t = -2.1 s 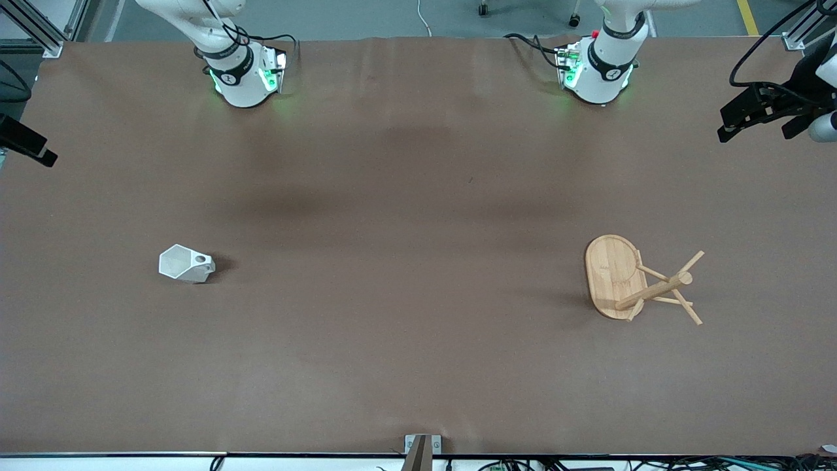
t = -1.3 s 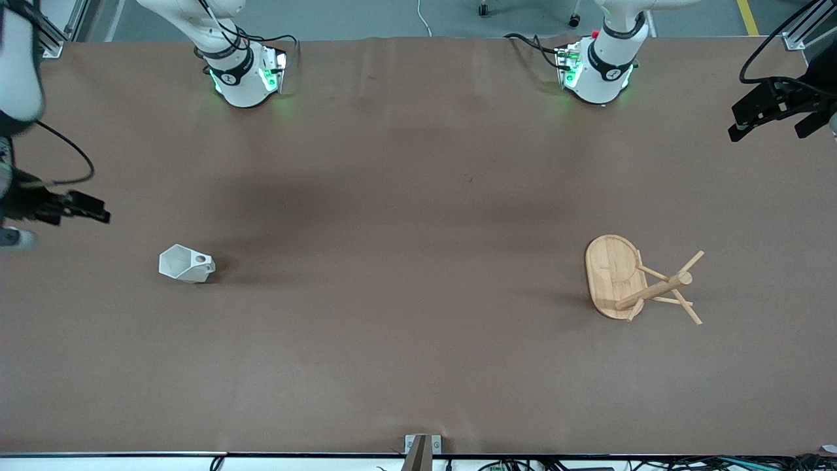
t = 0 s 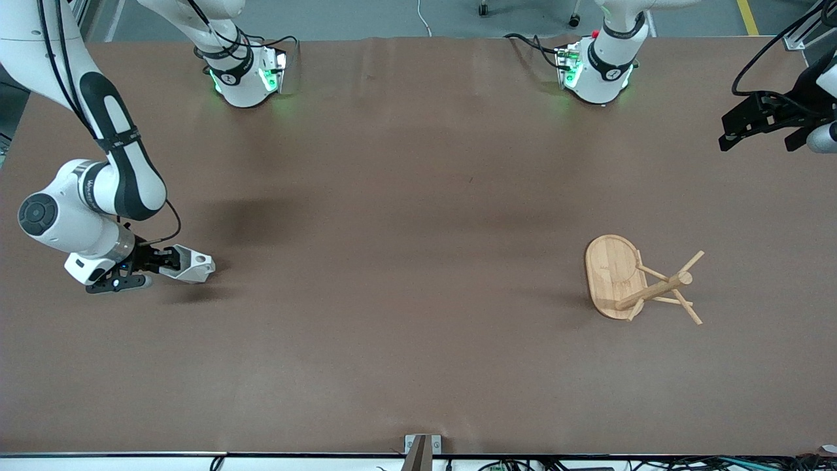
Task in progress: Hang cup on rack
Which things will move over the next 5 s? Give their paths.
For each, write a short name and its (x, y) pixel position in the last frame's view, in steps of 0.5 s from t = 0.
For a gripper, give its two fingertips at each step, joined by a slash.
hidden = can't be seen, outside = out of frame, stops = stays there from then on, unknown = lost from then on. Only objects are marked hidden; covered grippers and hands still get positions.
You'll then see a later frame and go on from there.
white faceted cup: (186, 264) (187, 263) (217, 249) (328, 221) (416, 192) (444, 171) (446, 170) (452, 166) (456, 160) (458, 155) (458, 152)
robot's left gripper: (724, 146)/(784, 146) (724, 146)/(784, 146) (723, 146)/(783, 148) (722, 143)/(783, 151) (689, 126)/(742, 155) (626, 98)/(658, 141) (567, 97)/(586, 143) (520, 110)/(536, 153) (506, 119)/(522, 162) (490, 127)/(506, 171) (475, 128)/(493, 170)
robot's right gripper: (155, 269)/(176, 266) (171, 265)/(172, 265) (203, 252)/(204, 252) (323, 223)/(324, 222) (411, 194)/(412, 194) (433, 175)/(434, 174) (436, 173)/(437, 173) (441, 169)/(442, 169) (447, 164)/(448, 164) (449, 154)/(450, 154) (449, 153)/(450, 152)

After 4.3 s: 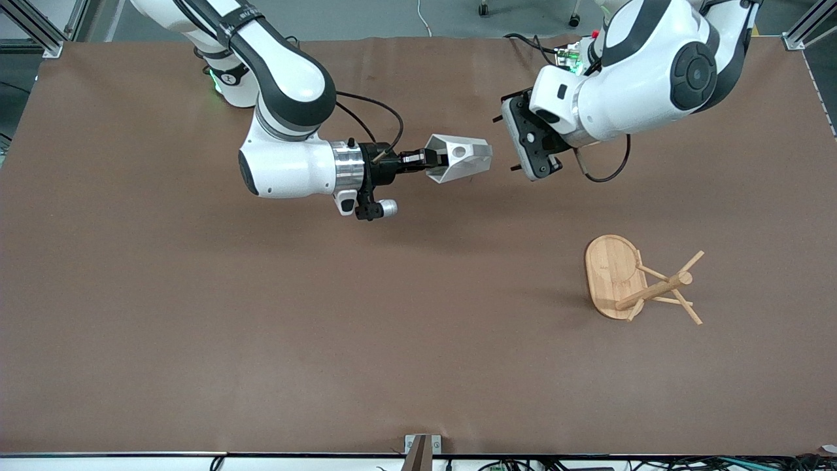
white faceted cup: (458, 157) (458, 153) (457, 152) (456, 152) (456, 151) (460, 150) (507, 171) (566, 196) (615, 234) (620, 263) (619, 271)
robot's left gripper: (499, 121)/(515, 165) (482, 134)/(500, 176) (470, 122)/(486, 165) (467, 130)/(484, 171) (463, 129)/(477, 162) (467, 126)/(481, 158) (487, 131)/(504, 162) (567, 168)/(590, 193) (613, 206)/(638, 225) (612, 240)/(637, 255) (611, 246)/(636, 260)
robot's right gripper: (448, 160)/(449, 160) (449, 153)/(450, 152) (449, 152)/(450, 152) (449, 152)/(450, 152) (448, 152)/(449, 152) (450, 149)/(453, 148) (438, 155)/(459, 152) (376, 200)/(401, 199) (247, 249)/(282, 250) (121, 244)/(166, 251) (73, 216)/(121, 228)

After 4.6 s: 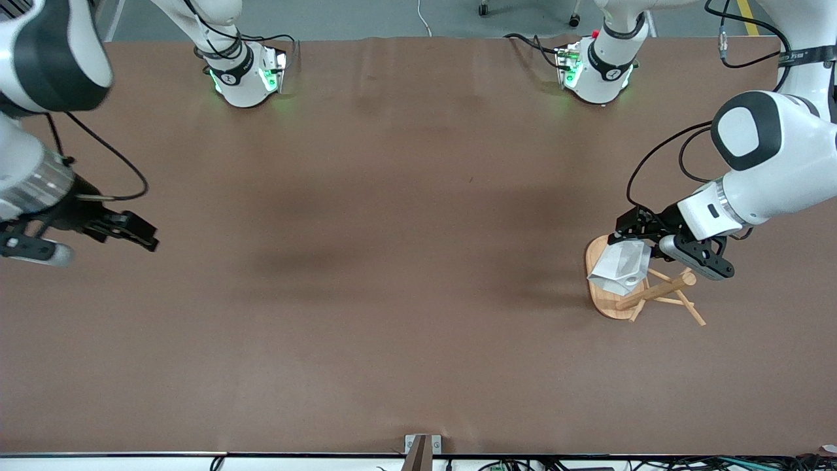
white faceted cup: (620, 267) (619, 272) (619, 278) (619, 280) (621, 284) (632, 286) (640, 283) stops
robot's left gripper: (612, 241)/(637, 256) (611, 248)/(636, 262) (609, 254)/(634, 267) (610, 255)/(635, 267) (610, 261)/(635, 271) (611, 259)/(637, 266) (625, 248)/(657, 256) (663, 217)/(694, 225) (682, 182)/(726, 187) (702, 129)/(754, 135) (721, 127)/(780, 132)
robot's right gripper: (105, 237)/(151, 246) (67, 208)/(114, 221) (17, 147)/(68, 166) outside/(42, 147) outside/(42, 171) outside/(41, 171) outside/(40, 171) outside/(40, 171) outside/(35, 176) stops

